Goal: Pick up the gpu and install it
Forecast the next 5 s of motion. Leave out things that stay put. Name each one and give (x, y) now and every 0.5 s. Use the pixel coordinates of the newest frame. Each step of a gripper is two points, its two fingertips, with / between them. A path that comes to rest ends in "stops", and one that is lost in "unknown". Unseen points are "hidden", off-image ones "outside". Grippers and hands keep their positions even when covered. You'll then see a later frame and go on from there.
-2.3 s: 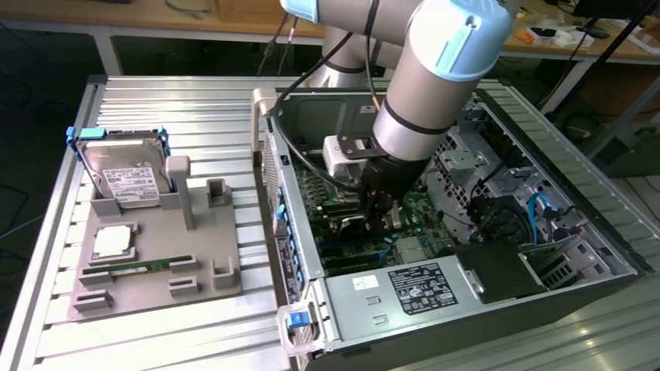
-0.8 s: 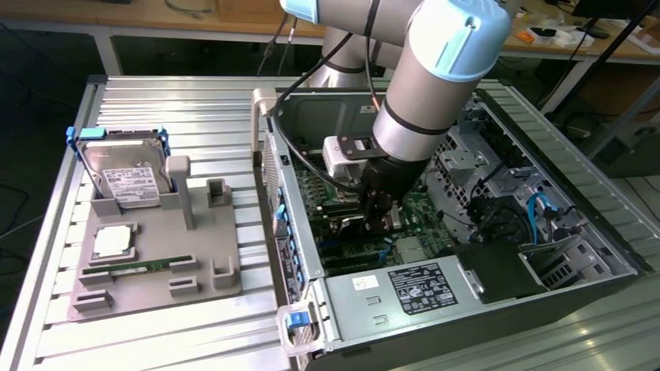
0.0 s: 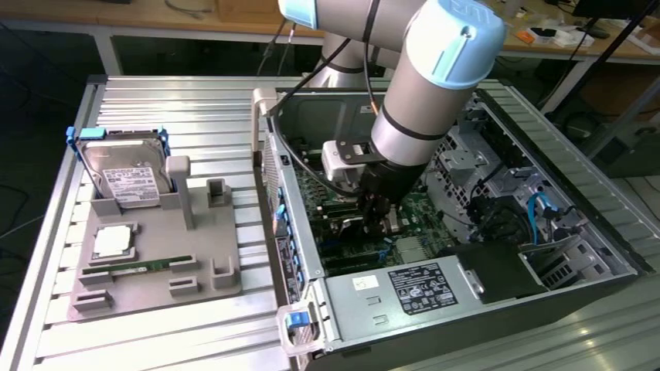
gripper: (359, 220)/(362, 230) (359, 220)/(363, 230) (359, 220)/(363, 230) (359, 220)/(363, 230) (359, 220)/(363, 230) (359, 219)/(363, 231) (358, 216)/(364, 233) (359, 214)/(365, 232) (360, 211)/(366, 229) (361, 207)/(368, 225) (362, 204)/(368, 222)

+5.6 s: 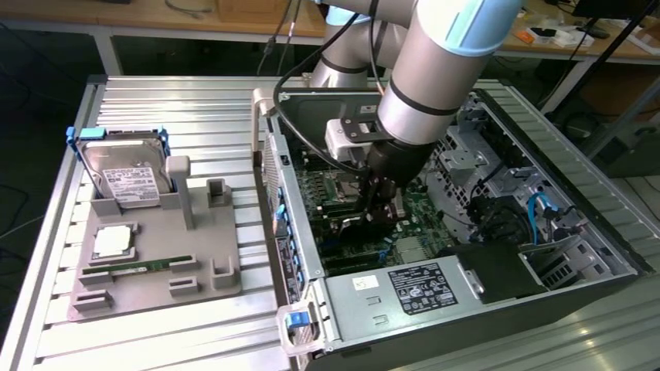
gripper: (363, 206)/(367, 218) (364, 203)/(368, 216) (366, 206)/(367, 210) (366, 208)/(366, 208) (366, 208)/(366, 208) (366, 208)/(366, 208) (364, 208)/(364, 208) (358, 209)/(358, 209) (345, 211)/(345, 211) (336, 212)/(336, 212) (322, 214)/(322, 214)

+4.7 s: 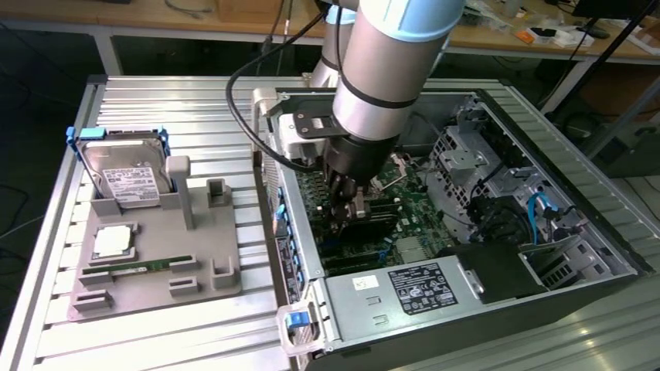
gripper: (331, 213)/(331, 213) (321, 214)/(321, 214) (321, 214)/(321, 214) (326, 213)/(326, 213) (332, 210)/(332, 211) (335, 205)/(336, 206) (335, 202)/(336, 202) (333, 202)/(333, 202) (329, 202)/(329, 202) (322, 201)/(322, 202) (319, 201)/(319, 201)

